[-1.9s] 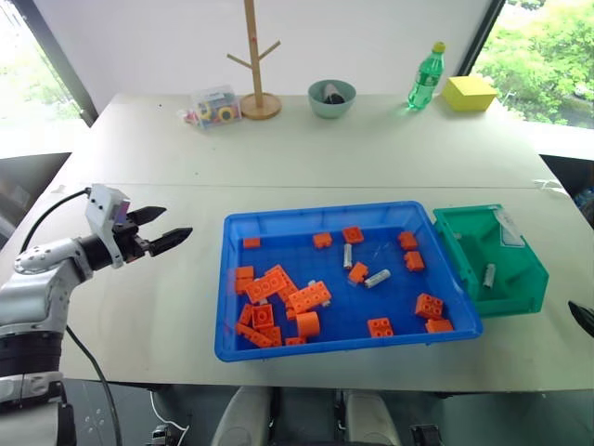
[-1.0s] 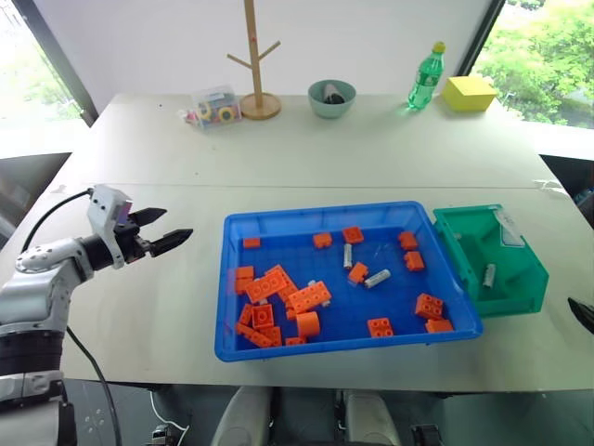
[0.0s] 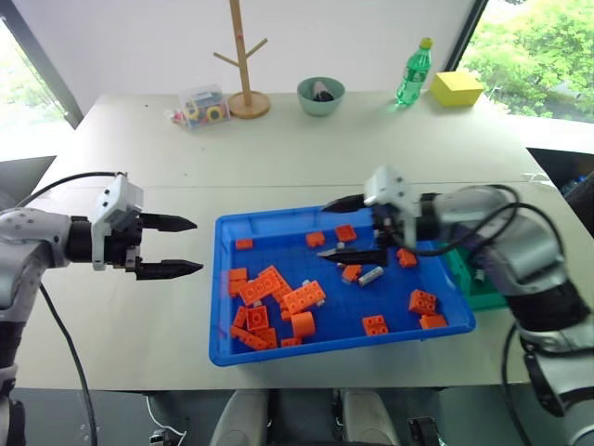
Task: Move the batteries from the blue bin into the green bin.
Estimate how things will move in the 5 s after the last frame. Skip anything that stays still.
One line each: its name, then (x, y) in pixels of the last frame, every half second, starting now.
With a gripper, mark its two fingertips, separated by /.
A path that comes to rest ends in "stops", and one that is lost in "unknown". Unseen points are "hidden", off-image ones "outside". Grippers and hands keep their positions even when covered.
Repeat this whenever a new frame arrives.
grey battery: hidden hidden hidden hidden (249, 292) (247, 292) (245, 292) (245, 290) (254, 283) (251, 282) (374, 252)
long orange brick: (259, 288) (255, 287) (255, 287) (259, 281) (277, 258) (281, 250) (282, 249) (282, 248) (291, 245) stops
long orange brick: (303, 297) (299, 295) (301, 295) (307, 291) (307, 291) (305, 291) (303, 292) (303, 293) (311, 299) (315, 307) (318, 307)
small orange brick: (290, 310) (285, 309) (284, 309) (282, 309) (282, 309) (280, 310) (278, 310) (278, 310) (276, 311) (266, 316) (269, 315)
left gripper: (198, 226)/(204, 266) (204, 235)/(210, 277) (203, 228)/(210, 270) (205, 222)/(213, 264) (207, 216)/(214, 258) (207, 218)/(214, 260) (205, 222)/(211, 264) (203, 225)/(210, 267) (203, 219)/(211, 261) (206, 212)/(213, 253) (225, 219)/(230, 262)
right gripper: (320, 209)/(316, 255) (264, 259)/(274, 302) (247, 266)/(260, 304) (254, 269)/(259, 293) (275, 245)/(277, 269) (270, 246)/(265, 279) (252, 265)/(238, 296) (240, 275)/(217, 302) (256, 273)/(252, 289) (253, 276)/(251, 285) (377, 250)/(371, 256)

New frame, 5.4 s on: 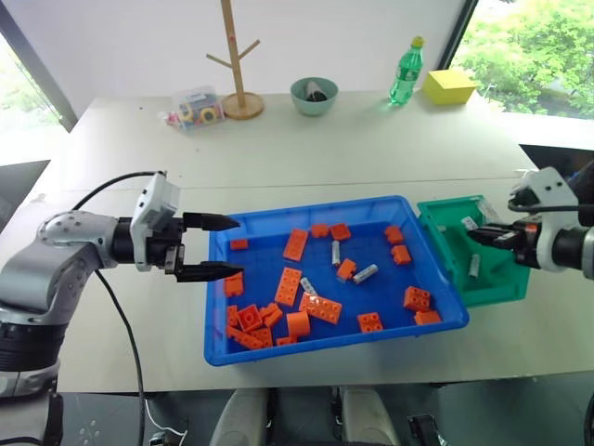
grey battery: (309, 288) (309, 288) (309, 288) (310, 288) (318, 286) (350, 248) (426, 218) (465, 248) hidden hidden hidden
long orange brick: (320, 308) (321, 308) (320, 308) (322, 308) (335, 312) (347, 316) stops
right gripper: (475, 229)/(467, 233) (451, 200)/(426, 212) (358, 232)/(334, 248) (317, 264)/(296, 283) (315, 274)/(302, 286) (341, 241)/(333, 246) (418, 208)/(407, 212) (463, 204)/(441, 213) (397, 218)/(374, 227) (344, 242)/(325, 251) (336, 246)/(324, 254)

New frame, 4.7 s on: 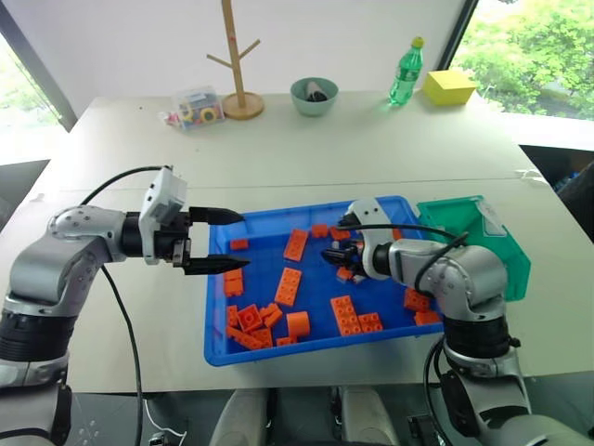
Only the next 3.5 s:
grey battery: (336, 253) (334, 255) (465, 229) hidden hidden hidden hidden hidden
grey battery: (366, 274) (367, 274) (369, 276) (367, 274) (368, 274) (369, 275) (357, 266) (462, 230)
small orange brick: (346, 269) (348, 270) (351, 270) (349, 269) (349, 269) (352, 269) (339, 249) (343, 250)
right gripper: (339, 243)/(321, 254) (334, 248)/(327, 255) (465, 220)/(455, 225) (456, 197)/(431, 213) (379, 246)/(375, 275) (368, 259)/(369, 286) (367, 262)/(365, 271) (472, 232)/(466, 241)

